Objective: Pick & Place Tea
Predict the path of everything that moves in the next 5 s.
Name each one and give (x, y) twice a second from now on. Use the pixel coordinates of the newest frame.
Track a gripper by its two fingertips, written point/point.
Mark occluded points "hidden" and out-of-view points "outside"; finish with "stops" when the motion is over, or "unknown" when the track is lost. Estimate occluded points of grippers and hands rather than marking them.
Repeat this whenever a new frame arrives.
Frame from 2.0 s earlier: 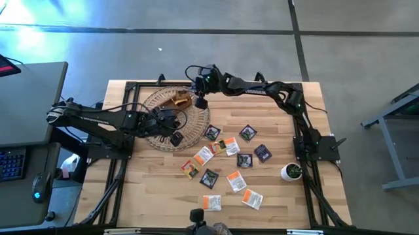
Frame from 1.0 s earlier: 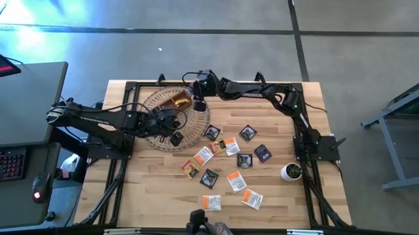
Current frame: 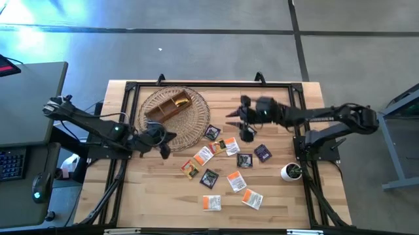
yellow and red tea packet: (190, 170) (190, 170) (190, 170) (190, 170) (194, 170) (201, 172) (201, 172) (201, 172) (206, 171) (210, 170) (211, 170)
robot's left gripper: (178, 136)/(178, 136) (190, 154)/(191, 156) (196, 162)/(195, 168) (196, 168)/(193, 173) (197, 165)/(197, 171) (204, 168)/(206, 173) (201, 163)/(202, 169) (202, 167)/(201, 173) (203, 163)/(206, 168) (210, 161)/(213, 165) (210, 160)/(213, 164)
robot's right gripper: (226, 122)/(226, 117) (229, 136)/(229, 130) (229, 137)/(229, 131) (229, 137)/(229, 131) (229, 137)/(229, 132) (229, 137)/(229, 132) (229, 149)/(228, 144) (225, 163)/(223, 158) (221, 170)/(219, 165) (219, 171)/(218, 169) (222, 172)/(219, 167)

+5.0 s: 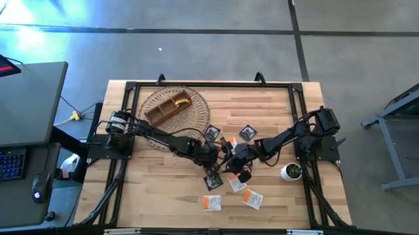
yellow and red tea packet: (211, 170) (212, 170) (212, 170) (212, 169) (214, 169) (219, 165) (223, 161) (226, 159) stops
robot's left gripper: (210, 160)/(213, 164) (214, 163)/(218, 167) (219, 162)/(220, 167) (217, 161)/(217, 167) (215, 163)/(214, 169) (219, 157)/(222, 162) (223, 154)/(227, 158) (219, 155)/(222, 159) (221, 158)/(224, 163) (223, 160)/(225, 164) (223, 160)/(223, 161)
robot's right gripper: (222, 172)/(219, 167) (224, 167)/(221, 162) (224, 167)/(221, 162) (229, 167)/(227, 162) (231, 170)/(231, 170) (229, 168)/(229, 167) (229, 161)/(229, 161) (232, 156)/(232, 156) (231, 155)/(231, 155) stops

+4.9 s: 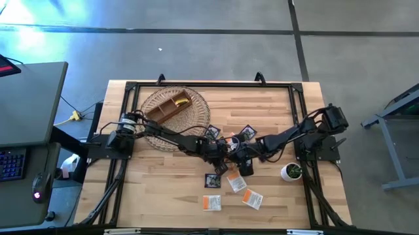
yellow and red tea packet: (228, 161) (228, 160) (228, 160) (229, 160) (230, 159) (230, 158) (231, 156) (232, 153) (232, 150) hidden hidden
robot's left gripper: (224, 161)/(224, 162) (222, 158)/(222, 158) (222, 158)/(222, 158) (222, 157)/(222, 157) (227, 155)/(227, 155) (227, 155)/(228, 156) (228, 153)/(230, 159) (231, 154)/(232, 158) (231, 155)/(231, 155) (220, 134)/(220, 134) (180, 99)/(180, 99)
robot's right gripper: (229, 158)/(229, 158) (233, 153)/(232, 153) (234, 156)/(234, 150) (233, 156)/(235, 149) (233, 156)/(235, 150) (234, 153)/(234, 153) (234, 154)/(234, 154) (230, 156)/(230, 156) (231, 155)/(230, 154) (240, 138)/(240, 133) (245, 136)/(244, 132)

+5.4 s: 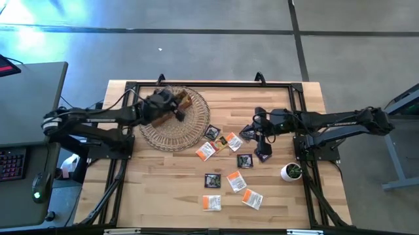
robot's left gripper: (184, 96)/(184, 96) (180, 92)/(180, 92) (181, 94)/(181, 94) (184, 88)/(187, 90) (182, 88)/(187, 91) (186, 89)/(187, 90) (186, 91)/(186, 91) (186, 90)/(188, 92) (186, 85)/(190, 88) (184, 90)/(185, 91) (189, 96)/(189, 96)

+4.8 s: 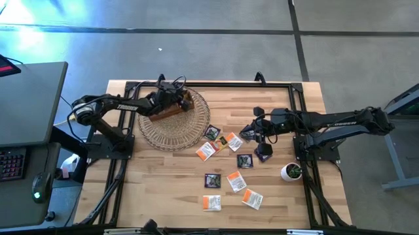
robot's left gripper: (186, 91)/(186, 92) (188, 102)/(188, 102) (183, 97)/(187, 101) (184, 95)/(189, 100) (193, 99)/(197, 104) (184, 112)/(186, 116) (179, 115)/(182, 119) (177, 114)/(180, 119) stops
robot's right gripper: (242, 137)/(241, 133) (243, 138)/(242, 134) (243, 139)/(242, 134) (243, 139)/(242, 134) (230, 133)/(230, 128) (201, 114)/(201, 109) (186, 99)/(185, 95) (184, 100)/(184, 96) (184, 98)/(184, 98) (184, 108)/(184, 108) (185, 105)/(185, 104)

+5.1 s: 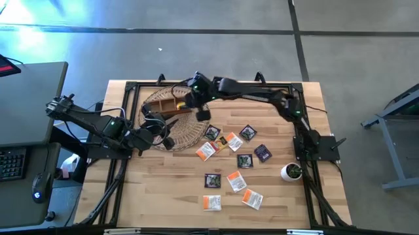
robot's right gripper: (188, 104)/(188, 104) (217, 113)/(217, 113) (224, 125)/(224, 123) (221, 136)/(223, 130) (220, 138)/(222, 133) (221, 138)/(222, 134) (221, 134)/(221, 134) (220, 138)/(220, 135) (222, 141)/(223, 134) (222, 139)/(223, 132) (224, 138)/(224, 136)

